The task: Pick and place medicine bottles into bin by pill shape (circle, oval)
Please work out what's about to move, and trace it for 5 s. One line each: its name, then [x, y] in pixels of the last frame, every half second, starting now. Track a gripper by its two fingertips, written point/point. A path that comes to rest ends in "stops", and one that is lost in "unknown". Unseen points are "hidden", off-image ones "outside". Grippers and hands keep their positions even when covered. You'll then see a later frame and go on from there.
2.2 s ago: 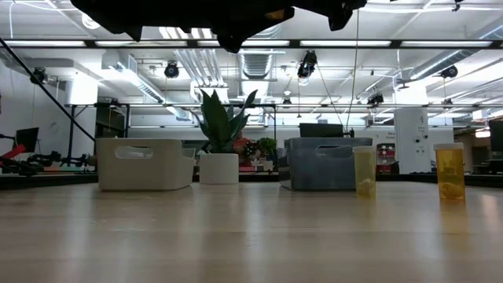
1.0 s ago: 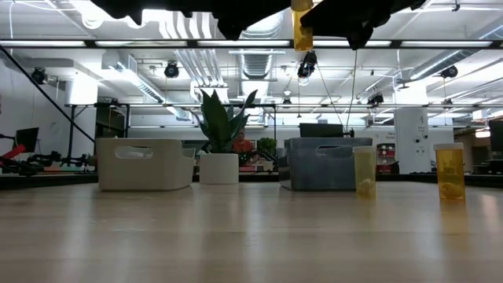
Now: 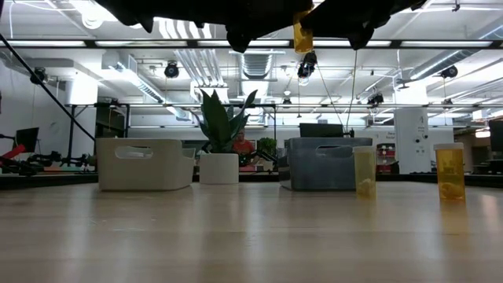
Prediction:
amber pill bottle: [303, 24] [296, 33] [252, 58] [193, 95] [178, 119] hidden hidden hidden hidden hidden hidden
robot's left gripper: [303, 15]/[305, 7] [300, 19]/[303, 13] [259, 49]/[263, 46] [187, 90]/[192, 89] [173, 128]/[179, 128] [175, 144]/[181, 145] [173, 147]/[182, 147] [173, 143]/[182, 143] [183, 107]/[191, 106] [193, 60]/[197, 52] [195, 54]/[198, 45]
robot's right gripper: [301, 27]/[301, 33] [300, 22]/[301, 35] [312, 2]/[313, 18] [306, 24]/[309, 35] [306, 50]/[312, 56] [306, 57]/[312, 62] [306, 57]/[312, 62] [307, 57]/[312, 62] [309, 62]/[315, 69] [324, 43]/[326, 66] [344, 38]/[349, 66]

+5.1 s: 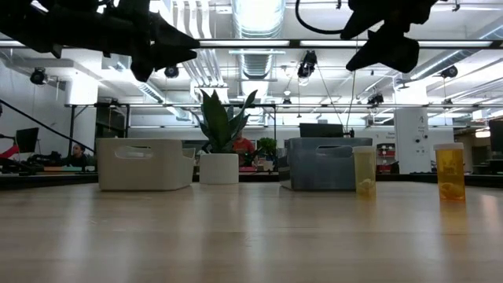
pale yellow pill bottle: [365, 171] [365, 171] [365, 171] [365, 171] [365, 171] [362, 171] [358, 163] [288, 128] [242, 97] [229, 74] [217, 50]
robot's left gripper: [195, 53]/[198, 45] [194, 42]/[197, 36] [187, 22]/[189, 16] [186, 25]/[188, 19] [186, 25]/[188, 19] [186, 25]/[188, 19] [190, 33]/[192, 27] [210, 29]/[206, 21] [210, 69]/[204, 64] stops
robot's right gripper: [342, 42]/[348, 68] [351, 72]/[362, 86] [364, 103]/[376, 110] [364, 133]/[376, 134] [363, 164]/[374, 159] [363, 168]/[369, 164] [358, 159]/[363, 157] [285, 115]/[290, 119] [241, 81]/[247, 85] [222, 45]/[227, 50] [218, 44]/[223, 48]

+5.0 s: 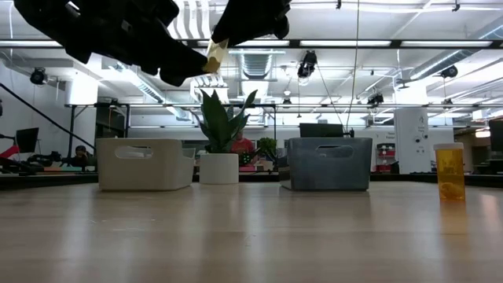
pale yellow pill bottle: [217, 50] [210, 43] [211, 31] [208, 11] [207, 5] [211, 5] [216, 5] [220, 5] [263, 61] [273, 86] [270, 81]
robot's left gripper: [212, 68]/[205, 62] [213, 59]/[209, 55] [216, 46]/[212, 43] [216, 24]/[212, 19] [216, 15]/[211, 10] [221, 10]/[217, 5] [227, 11]/[224, 6] [229, 16]/[221, 5] [228, 30]/[218, 13] [248, 49]/[242, 32] [270, 65]/[269, 52]
robot's right gripper: [218, 44]/[223, 48] [211, 37]/[217, 41] [213, 6]/[223, 19] [224, 1]/[234, 12] outside/[218, 4] outside/[220, 7] outside/[217, 4] [212, 5]/[217, 10] [252, 65]/[255, 67] [265, 91]/[268, 92] [261, 86]/[264, 87]

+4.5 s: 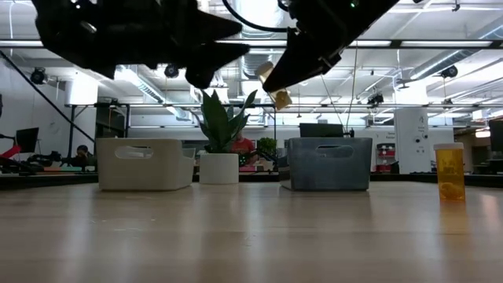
pale yellow pill bottle: [273, 86] [270, 81] [268, 80] [266, 78] [227, 103] [160, 115] [147, 139] hidden hidden hidden hidden
robot's left gripper: [248, 49]/[242, 32] [270, 65]/[269, 52] [270, 66]/[269, 58] [269, 64]/[269, 59] [232, 91]/[233, 87] [166, 102]/[168, 101] [156, 129]/[159, 128] [152, 136]/[155, 136] [155, 130]/[160, 129] [175, 96]/[179, 94] [178, 92]/[181, 89]
robot's right gripper: [265, 91]/[268, 92] [261, 86]/[264, 87] [258, 83]/[262, 84] [256, 80]/[261, 83] [262, 59]/[271, 67] [271, 69]/[279, 76] [270, 72]/[279, 78] [270, 71]/[278, 78] [273, 73]/[282, 79] [324, 70]/[331, 90] [496, 61]/[501, 89]

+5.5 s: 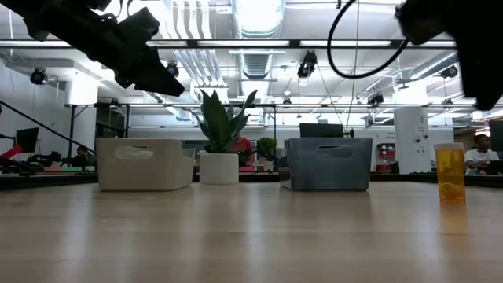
orange pill bottle: [450, 171] [450, 171] [450, 171] [447, 168] [417, 147] [321, 86] [303, 83] [303, 82] [303, 76] [298, 44] [291, 7]
robot's left gripper: [178, 92]/[181, 89] [178, 92]/[181, 90] [177, 92]/[181, 90] [177, 92]/[181, 90] [187, 85]/[187, 79] [225, 86]/[224, 77] [275, 98]/[278, 90] [300, 97]/[304, 88] [300, 97]/[301, 94] [301, 61]/[302, 56] [296, 19]/[296, 11]
robot's right gripper: [478, 99]/[492, 110] [448, 133]/[463, 139] [441, 158]/[456, 163] [443, 162]/[452, 165] [413, 142]/[419, 146] [312, 68]/[317, 79] [301, 70]/[306, 80] [302, 70]/[306, 80] [297, 65]/[303, 77] outside/[317, 23] outside/[310, 11]

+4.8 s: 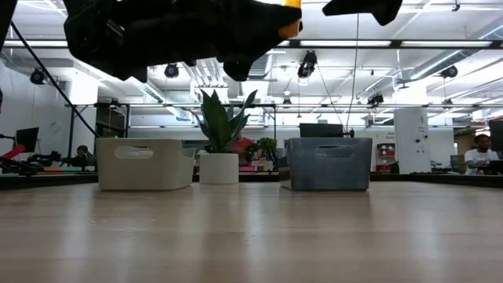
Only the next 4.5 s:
orange pill bottle: [292, 9] [291, 5] [291, 4] [291, 4] [298, 17] [314, 39] [319, 45] stops
robot's left gripper: [297, 23]/[297, 16] [296, 18]/[296, 10] [297, 19]/[297, 12] [297, 19]/[297, 12] [292, 32]/[292, 15] [286, 36]/[286, 18] [296, 35]/[298, 17] [316, 36]/[319, 18] [317, 30]/[319, 20] [317, 30]/[319, 22]
robot's right gripper: outside/[324, 13] outside/[295, 11] [286, 0]/[290, 12] [286, 4]/[288, 9] [288, 7]/[290, 13] [316, 46]/[317, 51] stops

